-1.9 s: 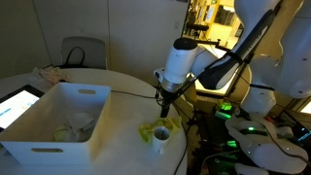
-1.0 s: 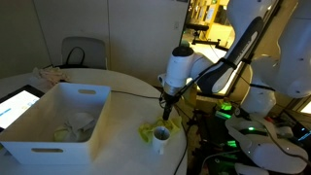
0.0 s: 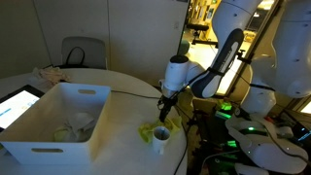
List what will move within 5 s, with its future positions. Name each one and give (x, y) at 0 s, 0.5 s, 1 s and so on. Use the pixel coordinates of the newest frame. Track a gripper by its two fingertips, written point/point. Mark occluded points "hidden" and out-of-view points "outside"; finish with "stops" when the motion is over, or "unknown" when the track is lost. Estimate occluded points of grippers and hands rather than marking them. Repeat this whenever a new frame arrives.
yellow cloth: (158, 129) (158, 129) (158, 129) (157, 129) (153, 127) (148, 124) (145, 119) (142, 114) (133, 106) (118, 102) (98, 97)
gripper: (168, 110)/(163, 121) (169, 115)/(165, 125) (168, 120)/(166, 125) (165, 121)/(164, 123) (160, 120)/(159, 121) (150, 109)/(149, 109) (143, 99)/(143, 100) (139, 91)/(138, 92) (131, 81)/(130, 82) (112, 78)/(111, 78) (87, 68)/(86, 68)

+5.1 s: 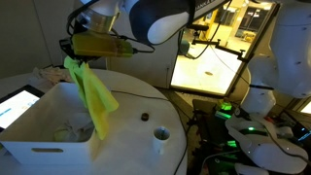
yellow cloth: (93, 95) (78, 85) (70, 88) (77, 120) stops
gripper: (82, 64)/(80, 64) (69, 52)/(67, 51) (67, 53)/(65, 52) (84, 62)/(69, 60) (110, 64)/(88, 66) (143, 73)/(128, 79) (159, 87)/(147, 95) (164, 98)/(154, 106) (164, 106)/(155, 111) (161, 107)/(152, 112) (158, 110)/(148, 115)

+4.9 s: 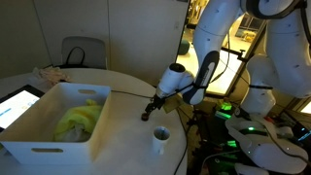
gripper: (158, 109)/(148, 114) (157, 111)/(147, 117) (155, 110)/(144, 115) (153, 107)/(142, 111) (152, 107)/(141, 111) (152, 109)/(141, 112) (152, 108)/(141, 112) (152, 108)/(142, 112) (152, 108)/(142, 112) (156, 110)/(146, 115) (155, 111)/(147, 116)

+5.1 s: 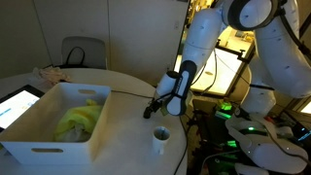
small dark tape roll: (147, 115) (149, 114) (150, 114) (151, 111) (152, 115) (153, 120) (162, 130) (168, 134) (172, 136) (173, 132) (171, 129)
gripper: (154, 112)/(148, 115) (152, 113)/(151, 114) (153, 113)/(151, 114) (153, 110)/(152, 111) (154, 110)/(153, 112) (154, 117)/(153, 119) (162, 127)/(161, 129) (168, 129)/(168, 132) (172, 131)/(172, 134) (172, 127)/(172, 130) (171, 123)/(171, 126)

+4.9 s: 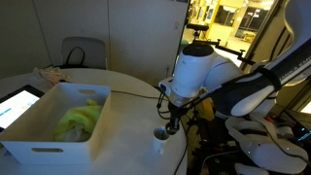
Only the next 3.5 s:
small dark tape roll: (171, 129) (169, 127) (166, 128) (163, 130) (161, 132) stops
gripper: (171, 124)/(171, 127) (169, 122)/(169, 125) (165, 124)/(165, 127) (161, 125)/(161, 128) (160, 124)/(160, 128) (161, 119)/(160, 133) (162, 107)/(161, 124) (174, 87)/(173, 102)

